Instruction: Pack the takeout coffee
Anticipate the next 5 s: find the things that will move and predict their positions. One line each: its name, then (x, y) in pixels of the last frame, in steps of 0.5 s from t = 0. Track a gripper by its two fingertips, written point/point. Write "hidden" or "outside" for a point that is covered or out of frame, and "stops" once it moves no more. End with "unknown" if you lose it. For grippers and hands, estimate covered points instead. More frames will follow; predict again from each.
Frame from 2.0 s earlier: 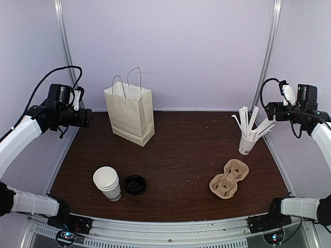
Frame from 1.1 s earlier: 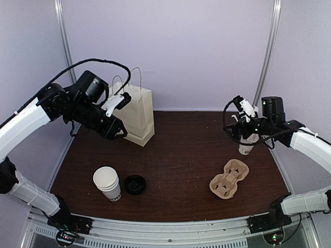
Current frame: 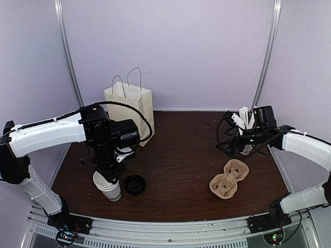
white paper cup: (107, 182) (107, 182) (105, 180) (102, 167) (129, 137) (152, 135) (155, 139) (159, 143) (162, 147) (165, 152) (166, 152)
stack of white paper cups: (108, 185) (108, 185) (106, 184) (104, 170) (130, 140) (154, 138) (157, 142) (161, 145) (164, 150) (167, 155) (168, 154)
robot's left gripper: (110, 178)/(115, 183) (113, 180)/(116, 183) (114, 182)/(114, 183) (107, 168)/(107, 168) (133, 136)/(134, 136) (156, 134)/(156, 134) (159, 137)/(159, 137) (162, 140)/(162, 140) (167, 140)/(167, 140) (168, 142)/(168, 142) (167, 139)/(167, 139)
robot's right gripper: (216, 146)/(224, 133) (216, 147)/(224, 134) (217, 147)/(225, 133) (217, 147)/(225, 133) (215, 143)/(224, 131) (193, 132)/(204, 128) (186, 124)/(197, 126) (175, 132)/(186, 133) (171, 132)/(181, 136) (171, 136)/(181, 139) (175, 142)/(188, 144)

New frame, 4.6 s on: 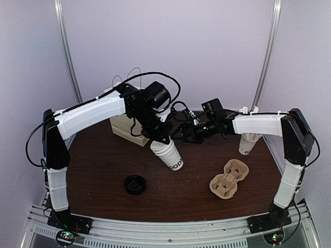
white paper cup: (166, 153) (166, 151) (165, 149) (164, 146) (162, 144) (157, 134) (155, 129) (181, 164) (181, 171) (181, 179) (182, 184)
stack of white paper cups: (168, 156) (168, 154) (167, 151) (166, 151) (164, 151) (163, 150) (163, 149) hidden hidden hidden (163, 149)
robot's left gripper: (168, 143)/(168, 143) (166, 137)/(166, 137) (166, 138)/(166, 138) (169, 139)/(169, 139) (167, 139)/(167, 139) (168, 134)/(168, 134) (155, 119)/(155, 119) (184, 182)/(184, 182) (184, 184)/(185, 188) (172, 147)/(178, 153) (147, 133)/(152, 134)
robot's right gripper: (172, 137)/(183, 141) (175, 144)/(189, 146) (175, 139)/(184, 141) (170, 142)/(178, 145) (171, 144)/(183, 148) (175, 141)/(187, 144) (185, 125)/(194, 124) (240, 131)/(244, 122) (244, 142)/(247, 135) stops

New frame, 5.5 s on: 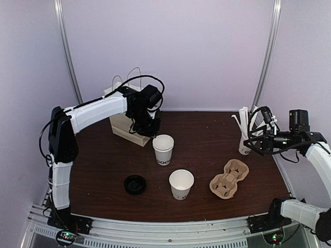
stack of white paper cups: (163, 149) (165, 146) (177, 131) (179, 127) stops
black plastic lid: (135, 184) (135, 184) (135, 184) (135, 184) (135, 184) (135, 184) (135, 184) (135, 184) (134, 183) (134, 178) (140, 180)
robot's left gripper: (151, 136)/(155, 137) (156, 136)/(156, 136) (168, 123)/(168, 123) (169, 119)/(173, 118) (171, 115)/(175, 114) (149, 138)/(154, 141) (118, 176)/(123, 176) (124, 181)/(130, 182) (124, 183)/(128, 183) (122, 175)/(123, 175) (139, 180)/(140, 181)
robot's right gripper: (244, 143)/(248, 134) (244, 143)/(248, 134) (244, 143)/(248, 134) (244, 144)/(248, 135) (244, 144)/(248, 135) (243, 146)/(247, 136) (242, 147)/(247, 137) (242, 148)/(247, 137) stops

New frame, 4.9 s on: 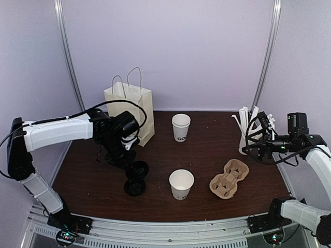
black plastic lid: (137, 170) (149, 207) (143, 205) (142, 205) (142, 205) (142, 205) (142, 205) (142, 205) hidden hidden hidden
black plastic lid: (135, 186) (135, 186) (135, 186) (135, 186) (134, 184) (114, 155) (107, 147) hidden (107, 148) stops
robot's left gripper: (129, 170)/(130, 170) (142, 195)/(148, 200) (115, 176)/(123, 179) (123, 182)/(130, 184) (125, 183)/(127, 183) (107, 163)/(109, 163) (96, 149)/(102, 147) (125, 149)/(132, 152) (138, 206)/(139, 214) (143, 210)/(143, 219) (143, 213)/(143, 216)

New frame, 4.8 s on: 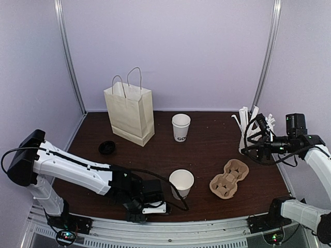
black plastic lid: hidden hidden (162, 125) (167, 112) (171, 114) (173, 116) (173, 118) (172, 118) (175, 121) (180, 134) (181, 152)
robot's left gripper: (143, 213)/(143, 217) (147, 204)/(147, 207) (164, 134)/(165, 137) (168, 116)/(169, 118) (168, 116)/(168, 117) (171, 119)/(171, 120) (171, 121)/(171, 121) (171, 119)/(171, 119) (171, 119)/(170, 121) (127, 132)/(131, 136) (117, 146)/(124, 151)
robot's right gripper: (241, 151)/(247, 140) (242, 151)/(247, 140) (224, 129)/(223, 115) (192, 121)/(192, 112) (182, 124)/(181, 108) (179, 125)/(177, 109) (177, 125)/(175, 110) (173, 125)/(172, 112) (173, 125)/(173, 113) (186, 148)/(184, 132) (192, 178)/(183, 161)

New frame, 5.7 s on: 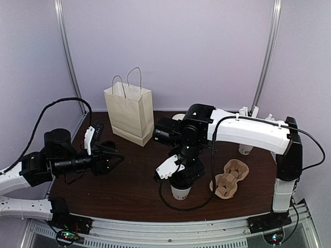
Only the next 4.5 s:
robot's left gripper: (117, 152)/(123, 157) (120, 155)/(128, 160) (149, 165)/(157, 167) (167, 164)/(177, 165) (171, 171)/(179, 171) (172, 174)/(178, 175) (172, 176)/(177, 176) (174, 175)/(179, 175) (175, 175)/(178, 174) (179, 174)/(183, 174)
robot's right gripper: (190, 182)/(179, 165) (193, 182)/(181, 163) (204, 162)/(204, 144) (196, 176)/(199, 171) (193, 177)/(195, 176) (191, 179)/(192, 178) (190, 180)/(192, 180) (191, 181)/(192, 182) (192, 180)/(194, 178) (193, 186)/(192, 169)

